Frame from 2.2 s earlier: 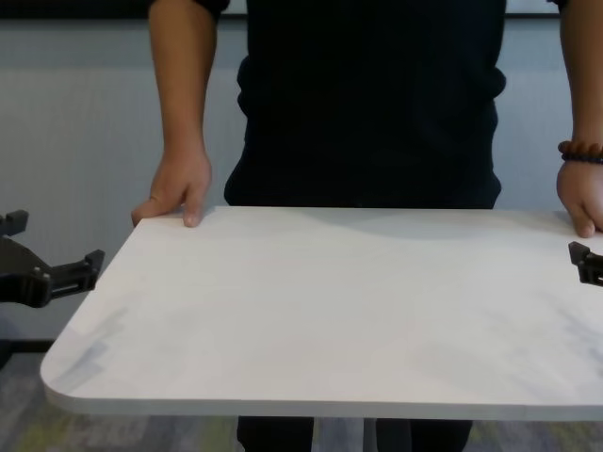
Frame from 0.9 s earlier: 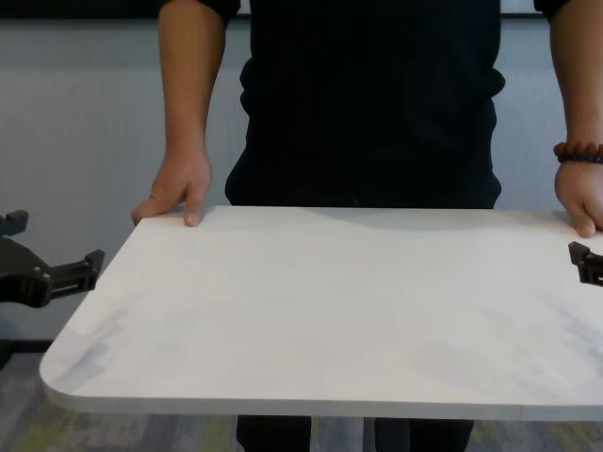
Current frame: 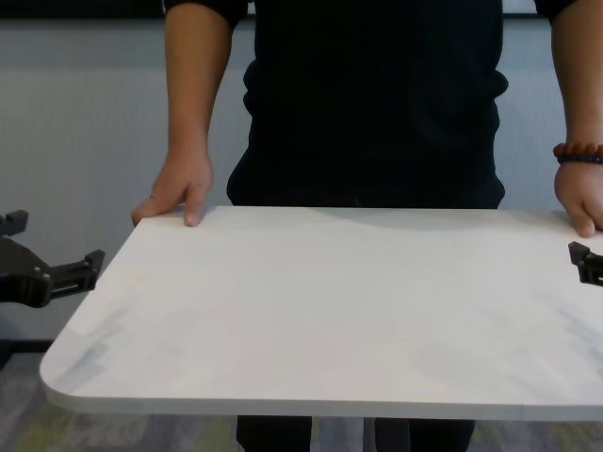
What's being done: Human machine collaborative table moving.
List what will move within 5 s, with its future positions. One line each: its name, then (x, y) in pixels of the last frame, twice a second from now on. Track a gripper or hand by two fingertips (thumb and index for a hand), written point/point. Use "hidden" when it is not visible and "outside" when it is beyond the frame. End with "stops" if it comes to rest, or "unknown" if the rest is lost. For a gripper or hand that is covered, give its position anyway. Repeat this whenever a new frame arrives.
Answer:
left gripper: (100, 253)/(24, 214) (100, 253)/(24, 214) (100, 253)/(24, 214) (96, 255)/(20, 213) (69, 291)/(3, 240) (26, 398)/(0, 363) outside outside outside outside outside
right gripper: (572, 245)/(601, 235) (573, 245)/(601, 235) (579, 252)/(601, 244) (598, 287)/(601, 285) (599, 315)/(601, 319) (588, 351)/(601, 356) (580, 402)/(601, 411) (600, 438)/(601, 443) (600, 430)/(601, 436) outside outside

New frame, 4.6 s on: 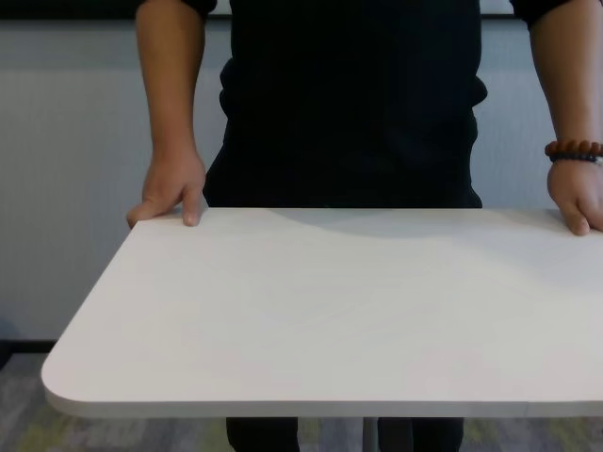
hand on the left: (190, 223)/(132, 227) (188, 224)/(129, 229) (185, 226)/(125, 231) (186, 226)/(125, 231) (186, 225)/(126, 230) (186, 224)/(127, 229) (185, 223)/(127, 228) (181, 221)/(126, 230) (174, 219)/(128, 228) stops
hand on the right: (581, 233)/(601, 230) (576, 231)/(601, 229) (572, 230)/(601, 229) (573, 230)/(601, 228) (572, 229)/(601, 227) (571, 228)/(601, 227) (570, 227)/(601, 226) (568, 224)/(598, 224) (562, 221)/(588, 219) (554, 217)/(575, 213) (553, 216)/(574, 213)

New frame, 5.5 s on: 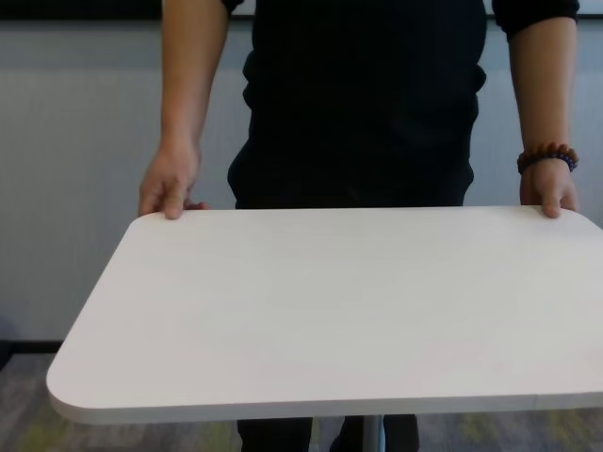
left gripper: outside outside outside outside outside outside (13, 315)/(64, 421) (11, 300)/(43, 397) (7, 279)/(12, 362) outside (30, 353)/(15, 446)
hand on the left: (172, 216)/(142, 218) (175, 215)/(146, 217) (178, 214)/(150, 216) (180, 212)/(154, 214) (182, 212)/(158, 213) (182, 212)/(158, 213) (183, 210)/(158, 212) (183, 210)/(158, 212) (184, 209)/(159, 211) (185, 208)/(161, 210) (184, 209)/(150, 214)
hand on the right: (552, 215)/(573, 213) (556, 216)/(577, 214) (559, 217)/(580, 215) (559, 216)/(580, 215) (559, 215)/(581, 215) (548, 212)/(574, 213) (472, 211)/(488, 223) (453, 214)/(466, 229) (457, 219)/(472, 234) (464, 221)/(480, 235) (546, 222)/(555, 230)

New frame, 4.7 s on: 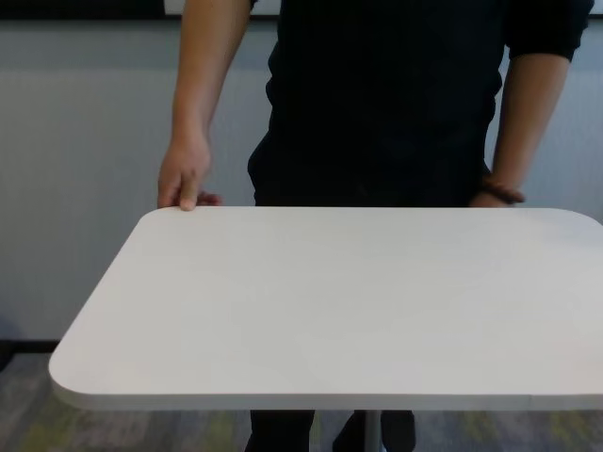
left gripper: outside (30, 353)/(15, 446) (112, 357)/(89, 446) (133, 364)/(109, 449) (153, 360)/(130, 442) (145, 339)/(126, 421) (148, 335)/(132, 416) (149, 333)/(132, 416) (149, 333)/(132, 416) (149, 333)/(132, 416) (148, 338)/(132, 412)
hand on the left: (187, 208)/(162, 210) (182, 210)/(141, 217) (178, 209)/(139, 217) (180, 209)/(139, 217) (180, 209)/(139, 217) (181, 209)/(140, 217) (179, 210)/(137, 222) (154, 219)/(116, 245) (151, 229)/(121, 244) (152, 229)/(117, 244) (152, 230)/(115, 245)
hand on the right: (467, 221)/(483, 235) (598, 222)/(601, 227) (577, 234)/(601, 229) (578, 235)/(601, 230) (579, 235)/(601, 230) (580, 235)/(601, 229) (580, 235)/(601, 227) (579, 235)/(601, 225) (574, 233)/(601, 226) (572, 232)/(601, 226) (577, 233)/(601, 228)

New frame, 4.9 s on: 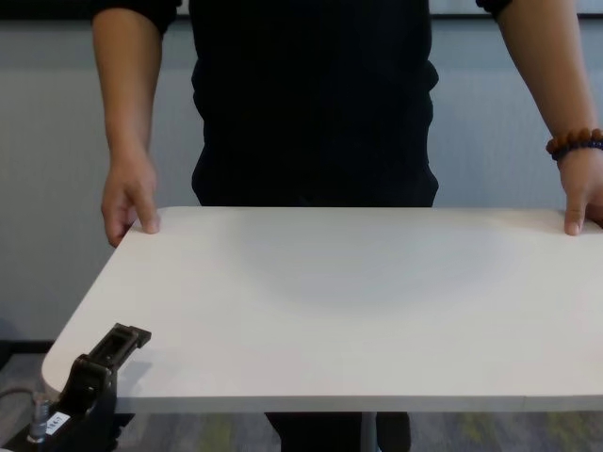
white table: (351, 304) (351, 304) (351, 304) (351, 304) (351, 304) (351, 304) (351, 304) (351, 304) (354, 295) (356, 280) (358, 270)
left gripper: (149, 336)/(132, 414) (147, 347)/(134, 402) (145, 358)/(137, 386) (145, 358)/(137, 386) (145, 358)/(137, 386) (145, 358)/(137, 386) (145, 358)/(137, 386) (145, 357)/(137, 385) (149, 347)/(140, 375) (152, 326)/(144, 354) (161, 311)/(152, 339)
hand on the left: (152, 230)/(115, 245) (152, 231)/(116, 245) (149, 234)/(116, 245) (149, 234)/(116, 244) (150, 234)/(117, 244) (148, 233)/(117, 243) (149, 231)/(117, 242) (154, 230)/(118, 240) (156, 221)/(119, 232) (159, 207)/(120, 215) (162, 197)/(125, 204)
hand on the right: (572, 233)/(601, 227) (598, 236)/(601, 230) (601, 245)/(601, 235) (601, 244)/(601, 234) (601, 242)/(601, 232) (601, 237)/(601, 228) (601, 235)/(601, 227) (601, 234)/(601, 226) (601, 223)/(601, 215) (601, 210)/(601, 202) (601, 206)/(601, 198)

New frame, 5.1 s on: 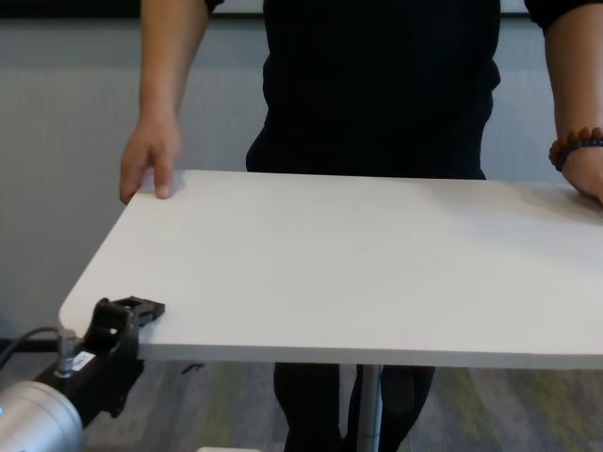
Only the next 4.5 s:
white table: (358, 268) (360, 264) (361, 262) (366, 256) (368, 254) (367, 257) stops
left gripper: (163, 309)/(154, 336) (183, 304)/(176, 330) (205, 299)/(198, 323) (221, 290)/(214, 314) (230, 288)/(222, 311) (228, 293)/(221, 315) (226, 296)/(219, 319) stops
right gripper: outside outside outside outside (601, 315)/(595, 345) (595, 315)/(586, 342) (592, 316)/(582, 343) (592, 316)/(581, 343) (593, 316)/(582, 343) (596, 306)/(578, 354)
hand on the left: (163, 195)/(126, 202) (168, 193)/(131, 199) (171, 193)/(137, 200) (180, 191)/(145, 198) (183, 188)/(149, 196) (180, 193)/(146, 200) stops
hand on the right: (601, 206)/(601, 198) (601, 207)/(601, 198) (600, 214)/(601, 203) (600, 212)/(601, 201) (595, 214)/(601, 207) (588, 216)/(601, 219) (585, 217)/(601, 222) stops

